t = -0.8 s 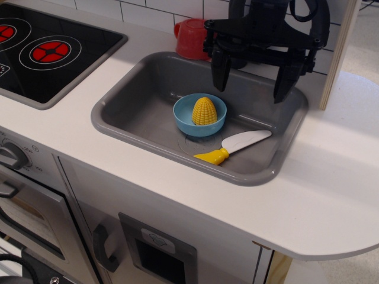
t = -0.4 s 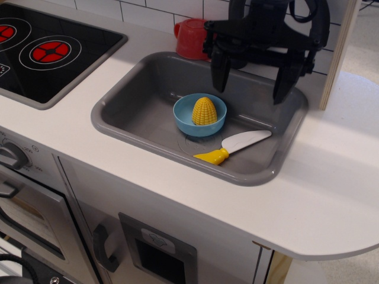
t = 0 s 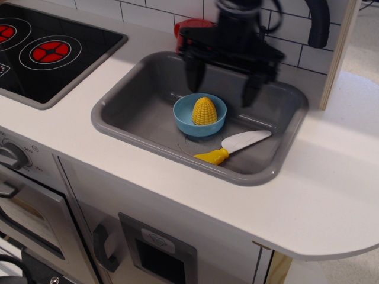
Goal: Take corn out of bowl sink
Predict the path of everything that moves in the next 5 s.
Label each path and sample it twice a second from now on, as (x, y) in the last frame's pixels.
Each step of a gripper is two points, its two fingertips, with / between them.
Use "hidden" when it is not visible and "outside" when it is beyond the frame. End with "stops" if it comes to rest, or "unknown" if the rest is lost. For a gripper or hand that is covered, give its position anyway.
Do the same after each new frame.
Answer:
black robot gripper: (194, 92)/(246, 106) (187, 90)/(236, 105) (188, 91)/(237, 106) (189, 90)/(238, 106) (194, 90)/(242, 105) (194, 93)/(241, 104) (190, 97)/(235, 103) (187, 102)/(230, 104) (183, 112)/(224, 114) (185, 119)/(218, 120) (187, 121)/(216, 121)

